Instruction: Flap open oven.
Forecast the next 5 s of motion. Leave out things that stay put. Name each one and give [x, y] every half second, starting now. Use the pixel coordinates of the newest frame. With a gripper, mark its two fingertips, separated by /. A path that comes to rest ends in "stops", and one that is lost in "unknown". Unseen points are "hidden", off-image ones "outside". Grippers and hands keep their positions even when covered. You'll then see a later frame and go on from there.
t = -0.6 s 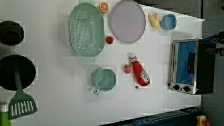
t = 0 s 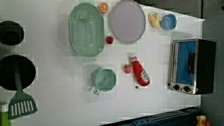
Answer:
blue oven door with black handle: [185, 63] [185, 63] [185, 63] [185, 63] [185, 63] [185, 63] [185, 63] [185, 63] [183, 63] [178, 62] [172, 62]
robot gripper: outside [213, 84]/[214, 87] [214, 81]/[214, 83] [214, 74]/[214, 76] [212, 68]/[213, 70] [201, 66]/[201, 68] [194, 65]/[194, 66] [192, 65]/[192, 66] [185, 64]/[185, 66] [174, 64]/[174, 66] [163, 63]/[163, 65]

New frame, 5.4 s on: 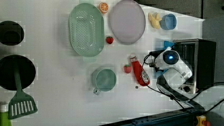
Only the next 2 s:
robot gripper: [156, 63]/[156, 65] [161, 54]/[161, 58] [184, 50]/[186, 54] [204, 57]/[206, 61] [218, 62]/[220, 65]

